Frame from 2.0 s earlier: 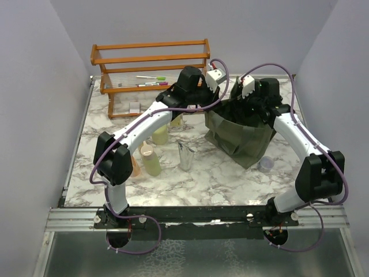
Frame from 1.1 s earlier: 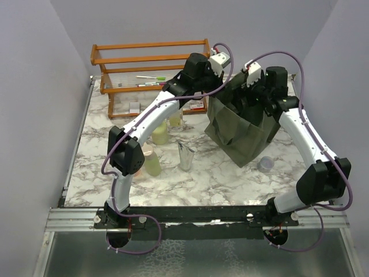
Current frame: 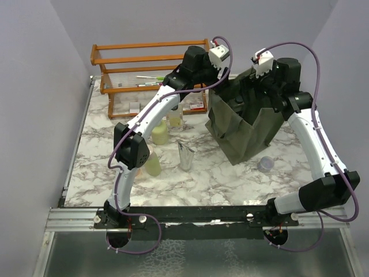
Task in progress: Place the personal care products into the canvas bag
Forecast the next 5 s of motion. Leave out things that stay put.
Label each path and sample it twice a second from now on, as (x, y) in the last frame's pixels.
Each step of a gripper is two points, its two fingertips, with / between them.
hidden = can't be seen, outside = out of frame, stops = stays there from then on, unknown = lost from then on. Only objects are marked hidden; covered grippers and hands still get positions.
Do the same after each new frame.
robot's left gripper: (218, 74)/(229, 84) (201, 66)/(215, 79) (151, 75)/(167, 83) (109, 73)/(130, 76) (108, 73)/(129, 76) (108, 73)/(129, 76) (110, 73)/(130, 77) stops
robot's right gripper: (239, 91)/(260, 80) (235, 89)/(253, 75) (203, 97)/(214, 76) (170, 111)/(181, 93) (162, 108)/(177, 95) (164, 108)/(179, 94) (166, 112)/(180, 99) (170, 119)/(184, 105) stops

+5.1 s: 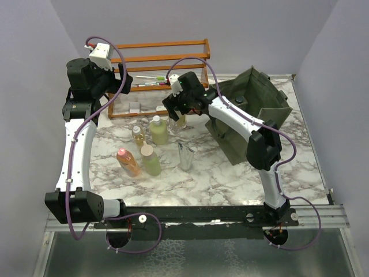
clear square bottle of yellow liquid: (178, 119) (179, 119) (180, 119) (182, 103) (186, 82) (208, 68) (237, 74) (250, 87) (253, 95) (249, 104) (248, 112)
robot's left gripper: (111, 74)/(131, 77) (111, 74)/(131, 77) (112, 74)/(132, 77) (112, 74)/(132, 78) (115, 74)/(134, 79) (123, 76)/(141, 81) (164, 78)/(178, 87) (198, 79)/(209, 88) (210, 91)/(218, 99) (215, 103)/(216, 103) (214, 114)/(215, 114)
robot's right gripper: (170, 116)/(183, 104) (170, 117)/(183, 106) (173, 116)/(184, 106) (175, 109)/(184, 96) (182, 75)/(194, 58) (200, 62)/(215, 44) (232, 66)/(250, 51) (247, 78)/(265, 66) (248, 83)/(265, 71) (244, 90)/(260, 79) (245, 103)/(259, 92)

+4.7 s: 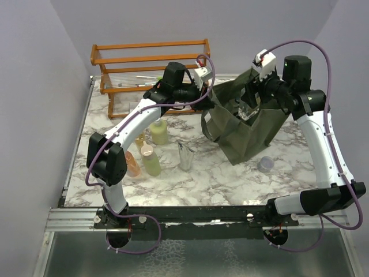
clear square bottle of yellow liquid: (248, 108) (248, 115) (241, 112) hidden hidden hidden hidden hidden hidden hidden hidden
robot's left gripper: (214, 106)/(214, 106) (213, 117)/(214, 117) (216, 105)/(216, 106) (217, 104)/(217, 104) (216, 103)/(216, 104) (215, 102)/(215, 103) (215, 101)/(215, 102) (214, 100)/(215, 101) (212, 101)/(212, 102) stops
robot's right gripper: (243, 96)/(258, 85) (247, 106)/(262, 95) (235, 103)/(247, 93) (224, 104)/(234, 94) (218, 106)/(228, 96) (217, 111)/(227, 102) (216, 112)/(226, 102) stops

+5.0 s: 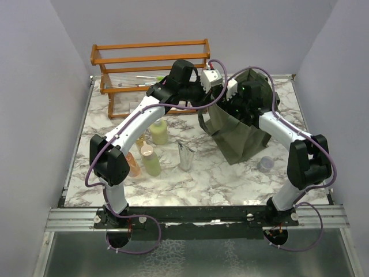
robot's left gripper: (211, 102)/(211, 103) (211, 102)/(212, 102) (211, 102)/(211, 103) (211, 102)/(211, 102) (211, 102)/(211, 102) (207, 96)/(212, 106) (176, 82)/(186, 97) (122, 89)/(137, 95) (111, 85)/(127, 88) (107, 82)/(124, 85) (108, 82)/(125, 86)
robot's right gripper: (215, 114)/(226, 104) (214, 113)/(227, 103) (214, 106)/(228, 95) (216, 99)/(231, 88) (221, 86)/(238, 74) (226, 81)/(244, 67) (220, 93)/(231, 73) (179, 125)/(180, 103) (156, 129)/(160, 112) (153, 128)/(157, 115) (153, 126)/(155, 119)

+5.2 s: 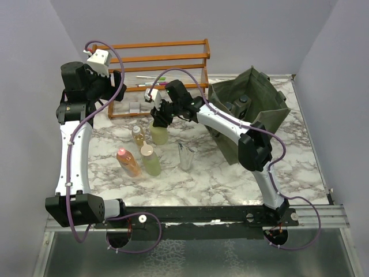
pale green pump bottle: (159, 131) (161, 129) (169, 121) (179, 95) (193, 77) (220, 71) (248, 84) (254, 95) (254, 104) (251, 109) (250, 113)
robot's left gripper: (108, 82)/(125, 86) (110, 83)/(126, 87) (111, 83)/(128, 87) (114, 84)/(130, 88) (128, 86)/(143, 92) (156, 92)/(167, 99) (193, 96)/(201, 108) (209, 103)/(214, 113) (211, 107)/(212, 108) stops
robot's right gripper: (153, 125)/(154, 120) (155, 125)/(157, 119) (164, 114)/(166, 108) (174, 88)/(177, 81) (187, 70)/(191, 62) (226, 55)/(232, 47) (247, 69)/(253, 64) (255, 84)/(262, 80) (250, 91)/(256, 87) (247, 96)/(251, 92) (246, 101)/(250, 96)

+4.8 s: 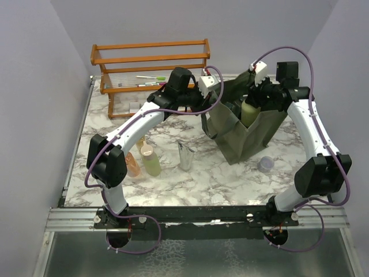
robot's left gripper: (212, 107)/(212, 108) (212, 107)/(212, 108) (212, 108)/(213, 108) (213, 109)/(213, 109) (213, 110)/(213, 110) (213, 111)/(213, 111) (213, 111)/(213, 112) (213, 111)/(213, 112) (210, 102)/(214, 111) (185, 92)/(192, 107) (148, 119)/(154, 134)
robot's right gripper: (247, 100)/(251, 96) (245, 103)/(249, 99) (244, 106)/(247, 101) (243, 111)/(246, 106) (244, 112)/(247, 108) (245, 109)/(250, 102) (245, 110)/(253, 98) (245, 103)/(255, 90) (245, 87)/(257, 73) (233, 89)/(244, 74) (229, 92)/(239, 76)

